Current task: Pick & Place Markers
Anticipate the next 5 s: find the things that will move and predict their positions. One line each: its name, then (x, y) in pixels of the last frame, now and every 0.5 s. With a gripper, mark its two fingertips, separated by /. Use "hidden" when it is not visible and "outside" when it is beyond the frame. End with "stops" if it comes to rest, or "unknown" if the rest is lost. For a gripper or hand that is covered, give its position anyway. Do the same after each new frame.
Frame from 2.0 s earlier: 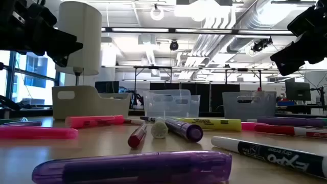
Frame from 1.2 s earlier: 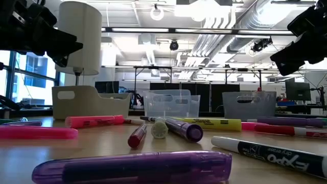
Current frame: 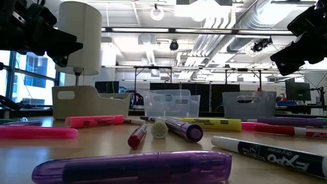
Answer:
robot's left gripper: (81, 47)/(75, 40) (81, 47)/(75, 40) (81, 47)/(75, 40) (81, 47)/(75, 40) (81, 46)/(75, 40) (85, 50)/(81, 43) (106, 29)/(106, 26) (112, 44)/(114, 41) (101, 84)/(105, 82) (92, 115)/(104, 116) (89, 129)/(101, 131)

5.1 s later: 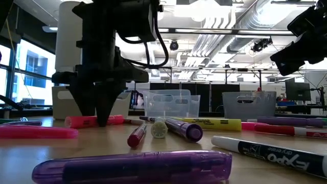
thick pink Sharpie highlighter: (95, 121) (97, 120) (116, 57) (103, 69) hidden hidden hidden hidden hidden hidden hidden
robot's left gripper: (90, 129)/(101, 130) (95, 124)/(99, 124) (121, 53)/(124, 53) (103, 75)/(106, 74) (93, 92)/(100, 92) (99, 85)/(107, 84) (137, 44)/(139, 43) (149, 20)/(149, 20) (151, 38)/(151, 38) (157, 37)/(157, 37) (137, 51)/(137, 51)
robot's right gripper: (272, 59)/(272, 59) (272, 59)/(272, 59) (272, 59)/(272, 59) (272, 59)/(272, 59) (272, 59)/(272, 59) (272, 59)/(272, 59) (272, 59)/(272, 59) (272, 59)/(272, 59) (271, 53)/(271, 53) (270, 48)/(270, 48) (253, 35)/(253, 35)

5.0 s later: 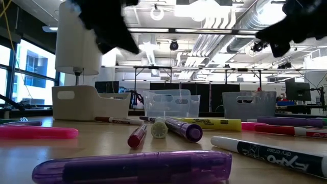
slim pink highlighter: (247, 126) (247, 126) (247, 126) (247, 126) (248, 126) (248, 126) (212, 61) (183, 74) (180, 104) (180, 116) (183, 116)
robot's left gripper: (137, 51)/(137, 51) (92, 39)/(92, 39) (77, 21)/(77, 21) (67, 29)/(67, 29) (65, 38)/(65, 38) (75, 22)/(75, 22) (76, 23)/(76, 23) (80, 23)/(80, 23) (80, 23)/(80, 23) (84, 27)/(79, 19) (78, 46)/(70, 41)
robot's right gripper: (253, 35)/(253, 35) (223, 51)/(223, 51) (237, 96)/(241, 96) (237, 122)/(243, 121) (237, 131)/(242, 129) (236, 124)/(238, 124) (200, 57)/(202, 58) (173, 78)/(174, 78) (175, 89)/(179, 89) (180, 64)/(184, 66) (218, 38)/(220, 42)

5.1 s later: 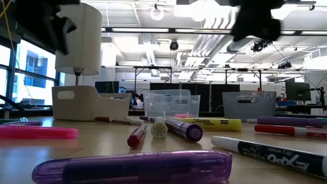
green-capped marker: (4, 122) (4, 122) (4, 122) (4, 122) (36, 100) (69, 24) hidden hidden hidden hidden (230, 44)
slim purple highlighter: (19, 124) (19, 124) (19, 124) (19, 124) (18, 124) (37, 124) stops
translucent green highlighter: (22, 122) (22, 122) (22, 122) (22, 122) (34, 122) (42, 122) stops
robot's left gripper: (65, 55)/(55, 51) (15, 87)/outside outside outside outside outside outside outside outside outside (136, 3)/outside
robot's right gripper: (235, 36)/(236, 40) (261, 37)/(261, 38) (259, 35)/(260, 37) (255, 32)/(256, 34) (251, 34)/(251, 36) (219, 21)/(220, 23) outside outside outside outside (229, 50)/(231, 51)

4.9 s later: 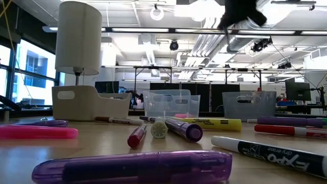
green-capped marker: (226, 35) (243, 80) (248, 116) hidden hidden hidden hidden hidden hidden hidden hidden
slim purple highlighter: (37, 124) (37, 124) (37, 124) (37, 124) (37, 124) (37, 124) (37, 124) (38, 124) (44, 124) (50, 121) (110, 74)
robot's left gripper: outside (127, 18)/(133, 12) (115, 25)/(120, 20) (111, 24)/(114, 16) (110, 29)/(109, 25) (83, 66)/(89, 63) (60, 97)/(69, 95) (42, 116)/(52, 115) (30, 142)/(39, 144) (54, 125)/(56, 125) (111, 55)/(113, 54)
robot's right gripper: (220, 35)/(222, 36) (232, 83)/(234, 83) (233, 91)/(237, 91) (236, 56)/(238, 57) (236, 28)/(236, 28) (269, 47)/(269, 47) (272, 41)/(272, 41) (270, 41)/(270, 41) (267, 36)/(267, 36) (265, 34)/(265, 34) (264, 32)/(264, 32)

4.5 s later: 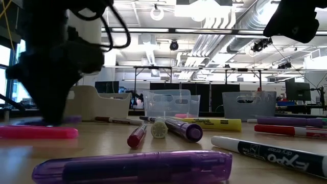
slim purple highlighter: (50, 121) (110, 74) (160, 45) (174, 88) (179, 116) stops
robot's left gripper: (54, 125)/(56, 125) (111, 55)/(113, 54) (166, 49)/(167, 48) (172, 89)/(175, 87) (172, 83)/(177, 79) (175, 36)/(175, 36) (137, 63)/(137, 63) (86, 60)/(85, 60) (54, 54)/(54, 54) (36, 36)/(36, 36) (26, 32)/(26, 32)
robot's right gripper: (265, 34)/(265, 34) (264, 32)/(264, 32) (258, 30)/(258, 30) (245, 42)/(245, 42) (242, 44)/(242, 44) (249, 45)/(249, 45) (251, 45)/(251, 45) (256, 45)/(256, 45) (268, 52)/(268, 52) (298, 110)/(297, 108) (315, 151)/(314, 150)

